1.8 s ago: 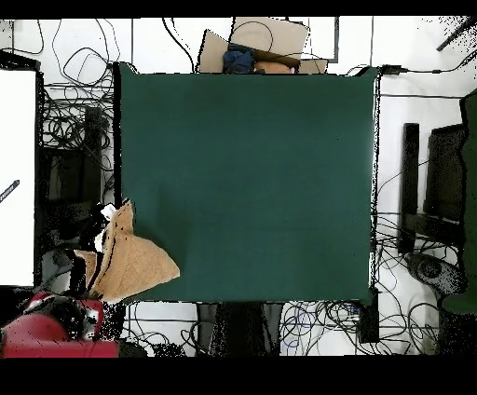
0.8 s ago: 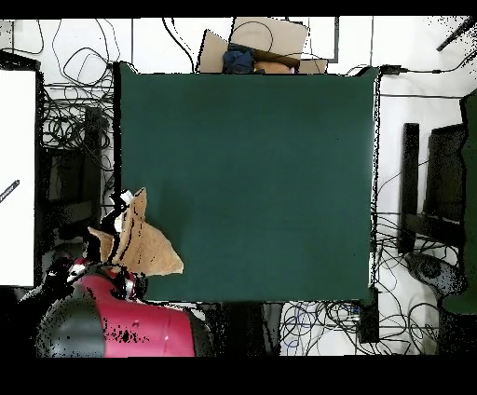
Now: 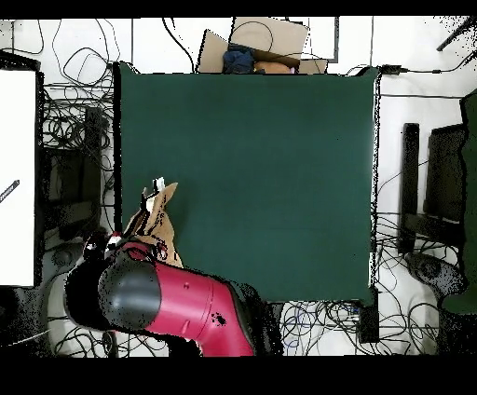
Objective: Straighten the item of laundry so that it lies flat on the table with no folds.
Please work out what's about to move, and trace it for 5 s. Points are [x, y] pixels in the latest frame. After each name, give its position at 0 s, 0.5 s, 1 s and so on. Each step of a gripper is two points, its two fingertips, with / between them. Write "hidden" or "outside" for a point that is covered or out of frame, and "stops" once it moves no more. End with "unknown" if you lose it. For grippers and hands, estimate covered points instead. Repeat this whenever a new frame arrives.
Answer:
tan towel: [151, 230] [162, 226] [169, 222] [172, 220] [174, 220] [177, 220] [180, 219] [184, 217] [190, 213] [196, 210] [200, 208]
gripper: [138, 238]/[138, 238] [149, 228]/[149, 228] [171, 216]/[171, 216] [182, 222]/[182, 222] [189, 233]/[189, 233] [199, 233]/[199, 233] [213, 233]/[213, 233] [224, 227]/[224, 227] [239, 217]/[239, 217] [252, 207]/[252, 207] [258, 197]/[258, 197]

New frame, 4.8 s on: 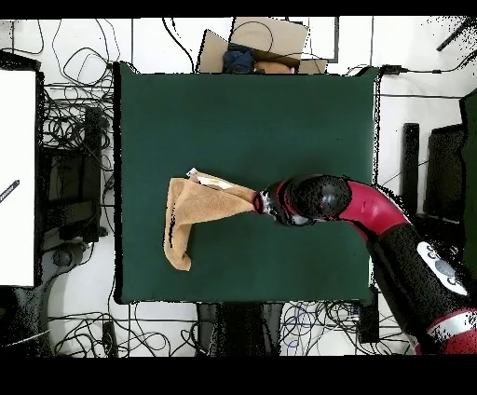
tan towel: [198, 209] [202, 207] [206, 206] [215, 205] [231, 204] [241, 202] [248, 199] [255, 196] [262, 192] stops
gripper: [256, 201]/[256, 201] [260, 192]/[260, 192] [266, 189]/[266, 189] [278, 189]/[278, 189] [300, 183]/[300, 183] [309, 176]/[309, 176] [314, 173]/[314, 173] [322, 169]/[322, 169] [329, 166]/[329, 166] [329, 166]/[332, 165] [328, 167]/[338, 163]

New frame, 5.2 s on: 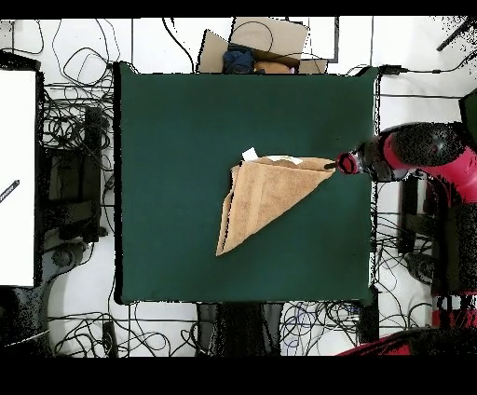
gripper: [329, 167]/[340, 162] [332, 168]/[344, 162] [325, 165]/[338, 156] [300, 168]/[314, 158] [268, 183]/[282, 175] [247, 200]/[262, 192] [239, 205]/[254, 199] [231, 205]/[245, 199] [227, 206]/[240, 201] [229, 207]/[243, 202] [234, 202]/[247, 197]

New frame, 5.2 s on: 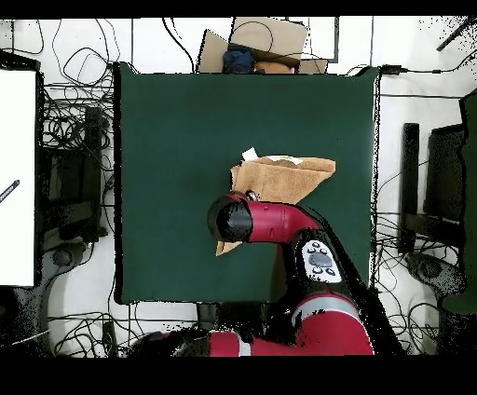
gripper: [232, 200]/[245, 195] [224, 198]/[237, 194] [223, 199]/[235, 194] [228, 203]/[240, 198] [226, 203]/[238, 198] [225, 199]/[237, 195] [228, 199]/[241, 195] [229, 201]/[241, 197] [230, 204]/[242, 201] [236, 202]/[236, 202] [236, 202]/[236, 202]

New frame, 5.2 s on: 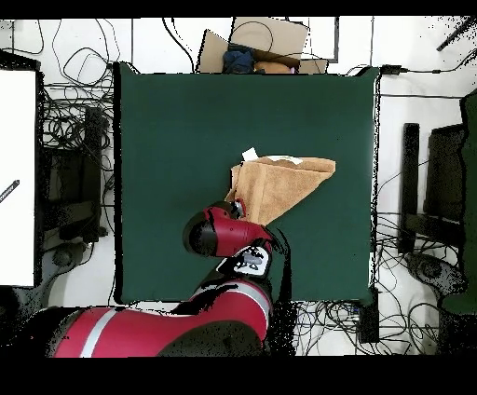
gripper: [236, 202]/[236, 202] [236, 200]/[236, 200] [236, 196]/[236, 196] [259, 200]/[259, 200] [267, 216]/[267, 216] [260, 227]/[260, 227] [254, 232]/[254, 232] [255, 237]/[255, 237] [257, 241]/[257, 241] [257, 242]/[258, 242] [248, 244]/[262, 244]

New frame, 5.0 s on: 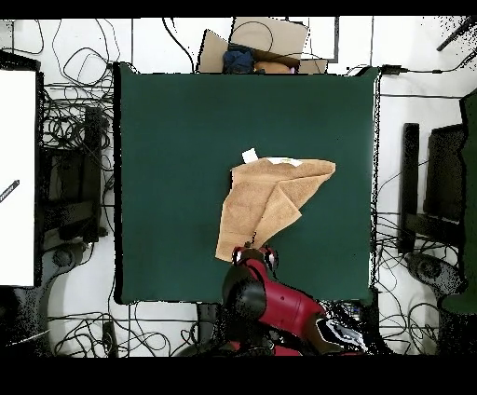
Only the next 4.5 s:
gripper: [248, 244]/[262, 244] [245, 245]/[259, 245] [244, 244]/[257, 244] [242, 246]/[255, 247] [241, 245]/[254, 245] [241, 241]/[255, 241] [243, 240]/[257, 240] [247, 237]/[261, 237] [250, 234]/[264, 235] [256, 229]/[269, 230]

